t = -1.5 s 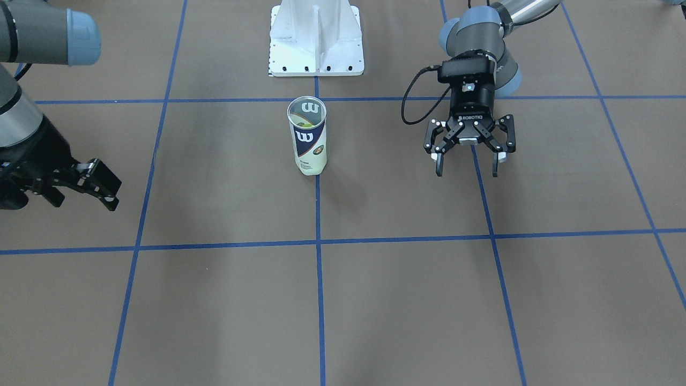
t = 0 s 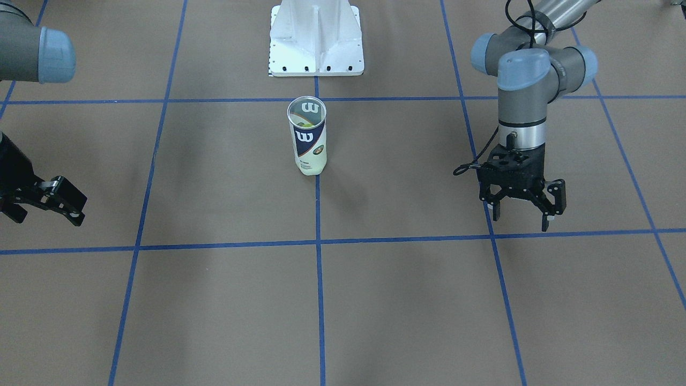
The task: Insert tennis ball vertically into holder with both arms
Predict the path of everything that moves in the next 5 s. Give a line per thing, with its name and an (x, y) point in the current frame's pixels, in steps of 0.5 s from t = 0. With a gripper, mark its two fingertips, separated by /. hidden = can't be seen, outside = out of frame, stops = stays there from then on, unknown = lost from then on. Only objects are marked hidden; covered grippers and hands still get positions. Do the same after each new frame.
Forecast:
robot's left gripper: (545, 232)/(499, 222) (593, 225)/(546, 221) (668, 195)/(632, 199) outside outside outside outside outside outside stops
robot's right gripper: (80, 222)/(27, 219) (55, 227)/(0, 225) (1, 231)/outside outside outside outside outside outside outside outside outside

